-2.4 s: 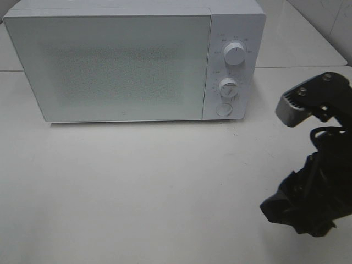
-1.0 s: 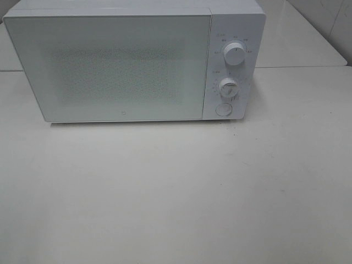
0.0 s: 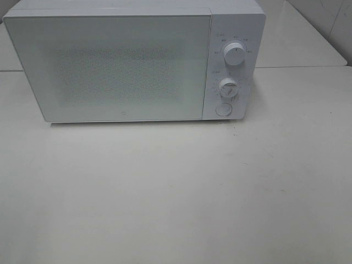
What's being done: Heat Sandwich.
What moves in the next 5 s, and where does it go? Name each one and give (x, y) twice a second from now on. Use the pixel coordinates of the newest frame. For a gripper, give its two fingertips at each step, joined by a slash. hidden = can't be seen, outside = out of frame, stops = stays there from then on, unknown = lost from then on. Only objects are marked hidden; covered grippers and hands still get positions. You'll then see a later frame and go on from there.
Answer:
black robot gripper: outside outside outside outside (317, 65)/(320, 51) (297, 83)/(300, 71) (285, 103)/(288, 92) (252, 128)/(255, 116) (221, 130)/(223, 118) (225, 130)/(227, 119) (237, 109)/(244, 100)

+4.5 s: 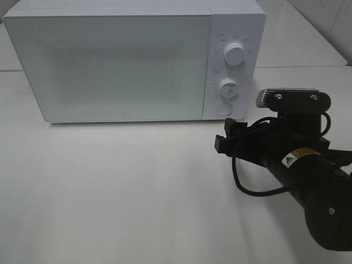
white microwave door: (113, 68) (113, 68) (113, 68) (113, 68) (113, 68) (113, 68) (113, 68) (113, 68) (113, 68) (107, 81) (82, 111)
black robot gripper: (225, 130)/(227, 119) (237, 109)/(244, 100) (246, 132)/(245, 117) (246, 134)/(245, 122) (236, 133)/(235, 123) (229, 123)/(227, 116) (225, 118)/(224, 112) (224, 115)/(224, 110) (223, 113)/(223, 108) stops

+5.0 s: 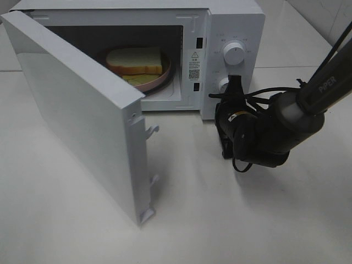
white microwave door: (84, 110) (61, 128) stops
black robot gripper: (222, 112)/(222, 107) (222, 112)/(222, 108) (221, 112)/(221, 107) (225, 114)/(225, 109) (221, 121)/(222, 117) (219, 127)/(221, 123) (216, 134)/(219, 128) (238, 148)/(243, 142) (242, 152)/(242, 144) (254, 168)/(263, 158) (235, 158)/(244, 147)

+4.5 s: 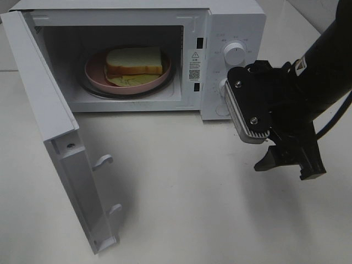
pink plate with sandwich: (128, 71) (128, 71) (128, 71) (128, 71) (128, 71) (128, 71) (128, 71) (131, 69) (136, 65) stops
black robot gripper: (255, 169)/(264, 159) (234, 158)/(242, 146) (212, 146)/(220, 134) (188, 130)/(195, 116) (165, 117)/(172, 99) (150, 110)/(156, 87) (141, 101)/(146, 79) (139, 95)/(141, 81) (139, 92)/(141, 85) (140, 93)/(142, 86) (141, 96)/(143, 89)

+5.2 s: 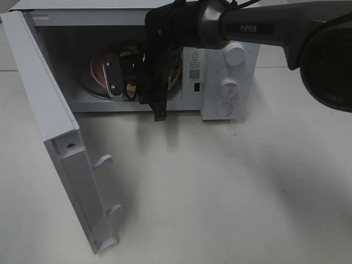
pink plate with sandwich: (135, 69) (132, 75) (128, 81) (136, 90) (151, 102) (166, 115) (189, 125) (222, 132) (269, 122) (316, 121) (343, 128)
black robot gripper: (142, 97)/(144, 90) (146, 104)/(148, 96) (149, 110)/(152, 103) (163, 121)/(166, 113) (184, 134)/(187, 126) (205, 147)/(208, 139) (236, 159)/(239, 151) (273, 168)/(277, 159) (311, 160)/(314, 152) (330, 164)/(332, 156) (338, 170)/(339, 161)

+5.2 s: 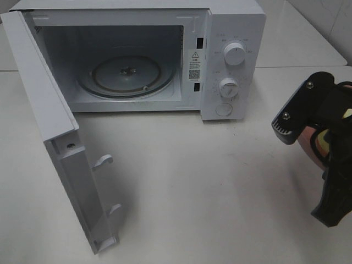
pink plate with sandwich: (351, 131) (351, 135) (351, 153) (351, 167) stops
black robot gripper: (339, 172)/(340, 163) (342, 169)/(344, 162) (343, 178)/(346, 172) (334, 184)/(338, 178) (322, 185)/(328, 180) (318, 185)/(325, 179) (308, 183)/(327, 174) (296, 175)/(315, 171) (304, 167)/(325, 165) (327, 161)/(344, 160) outside

